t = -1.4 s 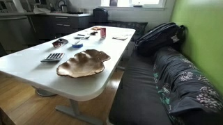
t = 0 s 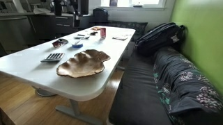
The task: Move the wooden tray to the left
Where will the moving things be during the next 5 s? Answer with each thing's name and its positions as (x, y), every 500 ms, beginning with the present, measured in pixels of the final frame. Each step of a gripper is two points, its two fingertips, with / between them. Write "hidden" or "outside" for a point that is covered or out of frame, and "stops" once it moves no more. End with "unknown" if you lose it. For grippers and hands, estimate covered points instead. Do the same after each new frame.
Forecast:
leaf-shaped wooden tray: (84, 64) (84, 64) (84, 64) (84, 64) (84, 64) (84, 64) (83, 63) (79, 60) (76, 53) (78, 43) (92, 32)
gripper: (75, 26)/(58, 16) (84, 35)/(67, 22) (99, 60)/(79, 46) (107, 77)/(90, 64) (100, 79)/(86, 64) (101, 81)/(91, 66) (99, 76)/(94, 64) (95, 70)/(93, 68) (91, 59)/(90, 57) (92, 55)/(91, 54) (103, 39)/(103, 37)

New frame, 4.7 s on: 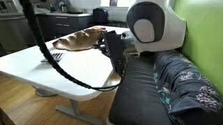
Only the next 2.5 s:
leaf-shaped wooden tray: (79, 40) (93, 32) (95, 32) (95, 34) (95, 39) (95, 41)
gripper: (94, 50)/(94, 48) (105, 38)/(105, 36) (103, 38)/(103, 37) (101, 37)/(101, 36) (101, 41)/(101, 40) (104, 45)/(104, 40)

